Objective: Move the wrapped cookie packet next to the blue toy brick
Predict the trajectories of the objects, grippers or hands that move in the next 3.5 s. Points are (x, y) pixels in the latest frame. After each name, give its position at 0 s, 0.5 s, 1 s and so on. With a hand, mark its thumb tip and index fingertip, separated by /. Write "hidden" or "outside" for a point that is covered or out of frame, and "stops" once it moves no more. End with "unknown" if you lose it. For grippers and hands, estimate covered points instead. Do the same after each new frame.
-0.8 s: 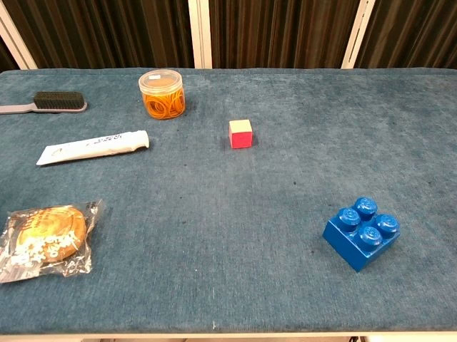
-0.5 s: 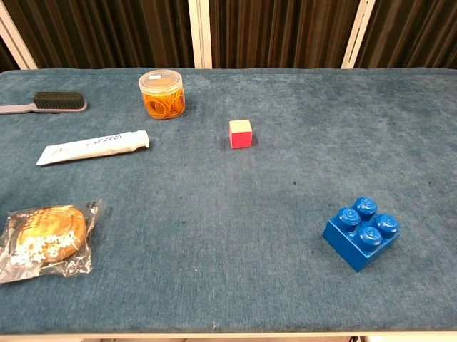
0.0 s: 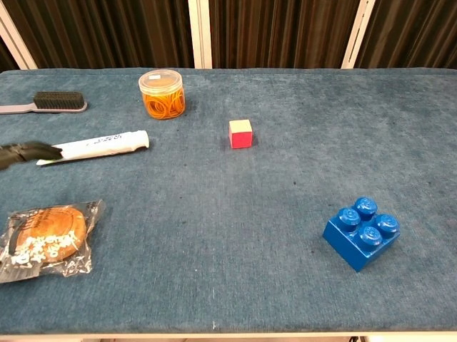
wrapped cookie packet: (47, 241) (45, 245) (74, 232) (158, 210) (226, 216) (231, 222) stops
white and black robot hand: (0, 262)/(61, 155) (38, 260)/(73, 195) (89, 241)/(106, 203) (173, 217)/(182, 183) (241, 226)/(249, 193) (247, 244)/(281, 169) (189, 211)/(234, 115) outside

